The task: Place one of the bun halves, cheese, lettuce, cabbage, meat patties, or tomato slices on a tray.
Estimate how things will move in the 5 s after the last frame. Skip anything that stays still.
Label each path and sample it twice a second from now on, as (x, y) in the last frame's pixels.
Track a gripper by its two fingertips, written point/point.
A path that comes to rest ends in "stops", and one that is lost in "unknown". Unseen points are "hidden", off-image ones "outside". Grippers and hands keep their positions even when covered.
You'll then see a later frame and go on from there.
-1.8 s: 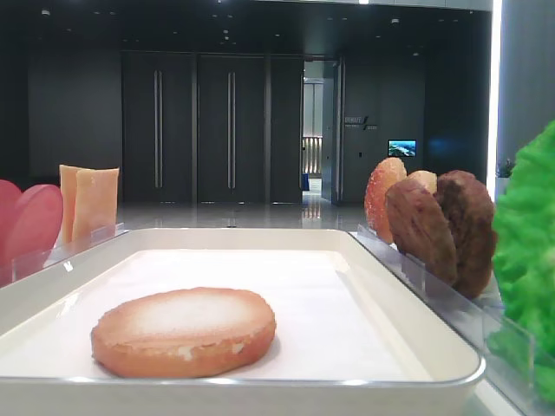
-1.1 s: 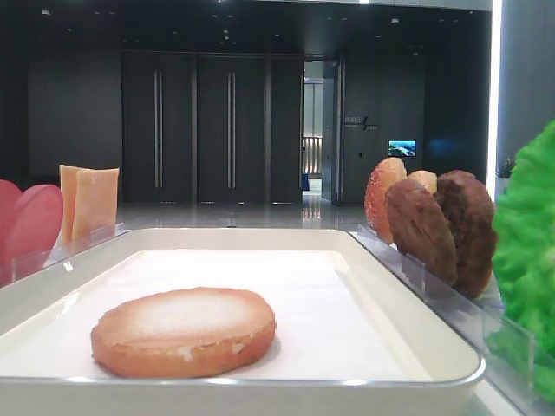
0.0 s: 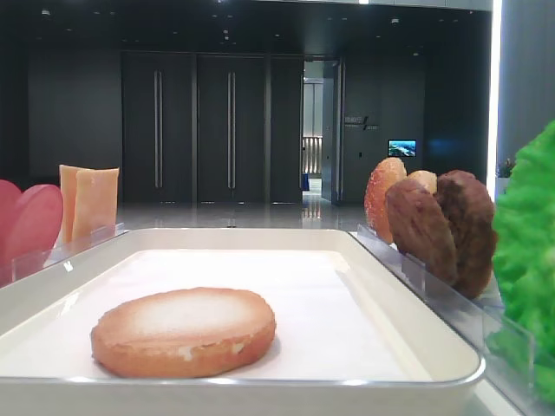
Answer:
green lettuce leaf: (548, 243) (548, 243) (548, 243) (548, 243) (548, 243) (548, 243) (548, 243) (548, 243) (548, 243) (549, 244) (549, 225)
black robot gripper: outside outside outside outside outside (519, 29)/(553, 35) (502, 57)/(553, 64) (506, 98)/(553, 105) (507, 117)/(553, 125) (525, 127)/(553, 133) (546, 114)/(553, 116)

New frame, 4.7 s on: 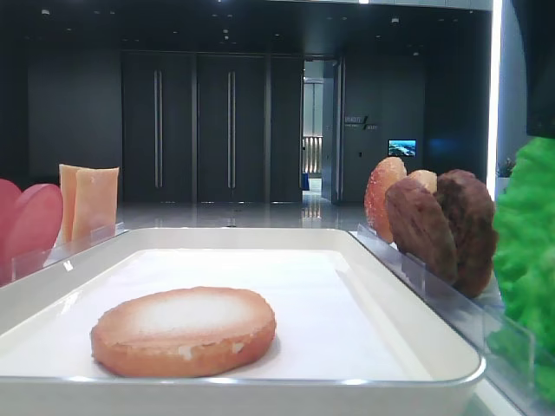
green lettuce leaf: (550, 244) (548, 210) (547, 175) (436, 136) (252, 93) (65, 73) (16, 110) (48, 194) (94, 238) (145, 267) (164, 280)
black robot gripper: (543, 135)/(553, 137) (548, 97)/(553, 99) (553, 59)/(553, 60) outside outside outside (57, 25)/(69, 43) (96, 95)/(110, 117) (139, 145)/(157, 164) (186, 182)/(206, 197) (206, 196)/(232, 211)

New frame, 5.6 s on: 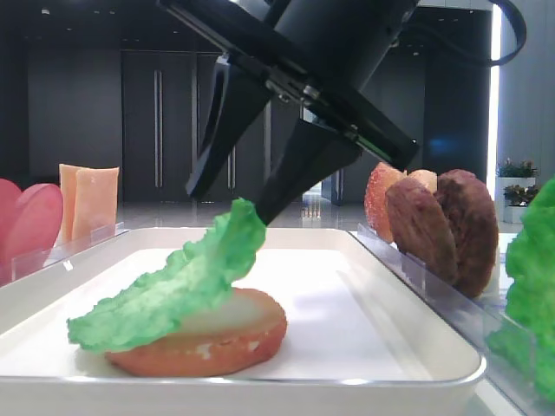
green lettuce leaf: (173, 283) (185, 310) stops
black robot gripper: (193, 192)/(258, 222) (208, 206)/(316, 248) (236, 132)/(340, 167) (263, 59)/(364, 86) outside outside outside outside outside outside outside

